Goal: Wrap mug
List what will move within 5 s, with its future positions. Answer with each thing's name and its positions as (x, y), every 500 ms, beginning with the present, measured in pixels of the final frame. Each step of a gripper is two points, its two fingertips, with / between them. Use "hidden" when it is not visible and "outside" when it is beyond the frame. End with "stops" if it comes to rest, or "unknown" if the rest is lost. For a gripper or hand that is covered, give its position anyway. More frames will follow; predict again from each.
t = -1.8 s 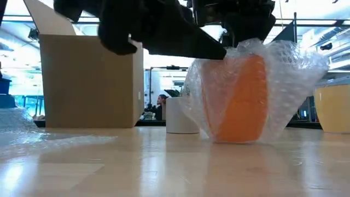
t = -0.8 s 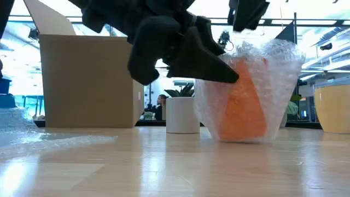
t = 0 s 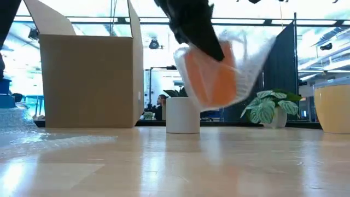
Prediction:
orange and white mug: (212, 75) (199, 88) (200, 80) (200, 75) (196, 74) (182, 70) (148, 75) (139, 72) (129, 70) (133, 71) (159, 78)
clear bubble wrap sheet: (220, 70) (208, 80) (210, 78) (214, 69) (214, 64) (200, 60) (153, 66) (137, 67) (121, 68) (125, 69) (158, 72)
succulent in white pot: (183, 111) (176, 112) (176, 112) (176, 112) (176, 112) (176, 112) (176, 112) (176, 112) (176, 112) (176, 112) hidden
left gripper: (221, 59)/(201, 56) (210, 70)/(185, 66) (212, 57)/(183, 57) (211, 50)/(181, 53) (206, 47)/(177, 50) (183, 43)/(167, 42) (120, 48)/(148, 36) outside outside outside outside
right gripper: outside (230, 37)/(227, 34) (234, 44)/(232, 41) outside outside (219, 22)/(216, 19) outside outside outside outside outside

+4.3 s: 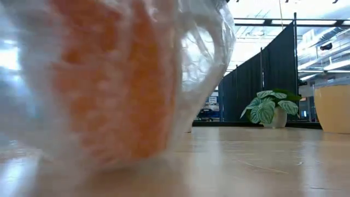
orange and white mug: (123, 68) (149, 75) (175, 82) (179, 82) (178, 82) (181, 82) (189, 81) (189, 83) (194, 91) (211, 89) (210, 89)
clear bubble wrap sheet: (112, 68) (145, 71) (178, 74) (189, 70) (189, 70) (196, 69) (204, 68) (197, 70) (161, 74) (191, 74) (191, 74)
left gripper: outside outside (121, 56)/(142, 49) outside outside outside (46, 92)/(38, 85) (127, 108)/(134, 93) (134, 121)/(148, 104) (156, 104)/(161, 96) (155, 95)/(162, 88)
right gripper: outside outside (219, 36)/(213, 30) (205, 27)/(200, 25) (203, 30)/(197, 27) (207, 30)/(201, 27) (217, 30)/(211, 27) (202, 30)/(197, 27) (198, 16)/(194, 15) outside outside

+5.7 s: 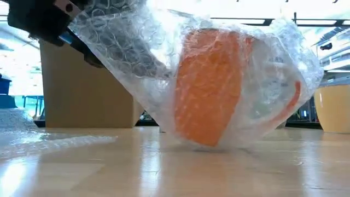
orange and white mug: (223, 89) (225, 90) (231, 91) (229, 93) (226, 94) (229, 95) (235, 96) (243, 95) stops
clear bubble wrap sheet: (205, 77) (216, 78) (241, 81) (233, 82) (225, 83) (228, 85) (239, 89) (245, 86) (244, 86) (247, 86) (250, 86)
left gripper: (171, 74)/(167, 72) (183, 47)/(178, 49) (197, 48)/(194, 47) (191, 47)/(188, 47) (185, 47)/(182, 47) (187, 49)/(184, 48) (194, 52)/(191, 50) (179, 68)/(178, 66) (185, 60)/(183, 57) (189, 63)/(187, 61) (193, 67)/(190, 64)
right gripper: outside (230, 44)/(224, 41) (227, 55)/(221, 52) (219, 47)/(214, 44) (210, 40)/(206, 37) (215, 48)/(211, 45) (230, 66)/(224, 63) (240, 60)/(234, 57) (232, 52)/(227, 49) (234, 56)/(229, 53) (236, 59)/(231, 57)

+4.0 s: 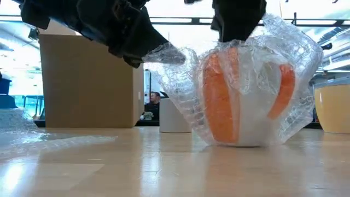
orange and white mug: (243, 95) (244, 95) (245, 95) (246, 95) (247, 95) (249, 95) (252, 95) (255, 95) stops
clear bubble wrap sheet: (244, 86) (247, 86) (250, 86) (253, 86) stops
left gripper: (185, 60)/(183, 57) (189, 63)/(187, 61) (193, 67)/(190, 64) (197, 70)/(194, 67) (200, 65)/(197, 64) (202, 60)/(200, 62) (204, 57)/(201, 60) (204, 57)/(201, 60) (203, 59)/(201, 61) (202, 62)/(200, 62) (201, 66)/(199, 63)
right gripper: (232, 52)/(227, 49) (234, 56)/(229, 53) (236, 59)/(231, 57) (238, 63)/(232, 60) (241, 63)/(236, 60) (244, 63)/(239, 60) (247, 63)/(242, 61) (250, 65)/(244, 62) (249, 69)/(246, 65) (244, 77)/(244, 69) (239, 86)/(243, 74)

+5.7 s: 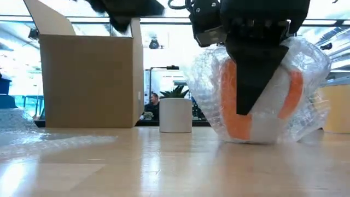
orange and white mug: (258, 98) (223, 46) (194, 4) hidden hidden hidden hidden hidden hidden hidden hidden
clear bubble wrap sheet: (258, 90) (226, 45) (200, 8) hidden hidden hidden hidden hidden hidden hidden hidden
cardboard box: (91, 77) (91, 77) (95, 76) (117, 75) (138, 73) (148, 71) (159, 67) (174, 64) (187, 64) (200, 63) (209, 63)
succulent in white pot: (176, 112) (176, 112) (176, 112) (176, 112) (176, 112) (182, 111) (193, 111) (208, 111) (224, 110) (240, 110) (250, 109)
left gripper: (163, 11)/(160, 8) (135, 13)/(130, 11) (115, 17)/(110, 15) (131, 27)/(126, 26) (147, 36)/(142, 36) (154, 34)/(148, 34) (159, 28)/(154, 28) (161, 31)/(156, 31) (153, 47)/(149, 46) (145, 62)/(142, 61) (140, 72)/(139, 70)

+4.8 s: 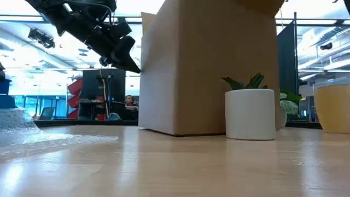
cardboard box: (208, 63) (211, 63) (211, 63) (209, 62) (206, 62) (203, 61) (203, 61) (203, 61) (202, 62) (196, 63) (187, 67)
left gripper: (140, 72)/(138, 70) (141, 72)/(139, 70) (139, 74)/(138, 72) (138, 69)/(137, 67) (138, 62)/(136, 60) (137, 55)/(135, 53) outside outside outside (155, 77)/(152, 76) (150, 95)/(147, 95)
right gripper: outside outside outside outside outside outside outside outside outside (246, 69)/(243, 67) (226, 55)/(222, 54)

